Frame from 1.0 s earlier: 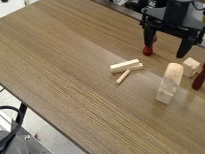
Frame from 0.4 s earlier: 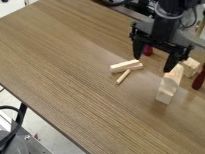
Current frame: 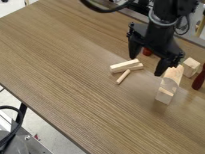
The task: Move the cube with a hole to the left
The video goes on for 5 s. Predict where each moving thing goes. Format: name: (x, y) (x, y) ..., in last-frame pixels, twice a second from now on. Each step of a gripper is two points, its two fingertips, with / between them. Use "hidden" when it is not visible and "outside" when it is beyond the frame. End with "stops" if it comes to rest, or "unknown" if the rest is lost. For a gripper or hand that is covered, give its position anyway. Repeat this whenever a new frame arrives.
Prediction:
wooden cube: (191, 67) (191, 67) (191, 67) (191, 67) (191, 67) (191, 67) (190, 67) (186, 66) (181, 64) (171, 51) (154, 34)
black robot gripper: (132, 59)/(157, 76) (155, 51)/(177, 66) (177, 43)/(197, 56) (193, 36)/(204, 48) (196, 39)/(204, 53) (188, 49)/(204, 63) (181, 52)/(202, 66) (178, 57)/(196, 67) (175, 60)/(190, 68) (164, 46)/(181, 54) (146, 29)/(165, 34)

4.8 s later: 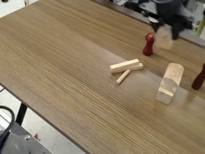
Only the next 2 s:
wooden cube: (164, 38) (140, 27) (118, 28) (113, 34) (114, 43)
black robot gripper: (156, 32)/(175, 39) (132, 24)/(150, 25) (110, 26)/(126, 24) (105, 33)/(120, 30) (107, 42)/(121, 38)

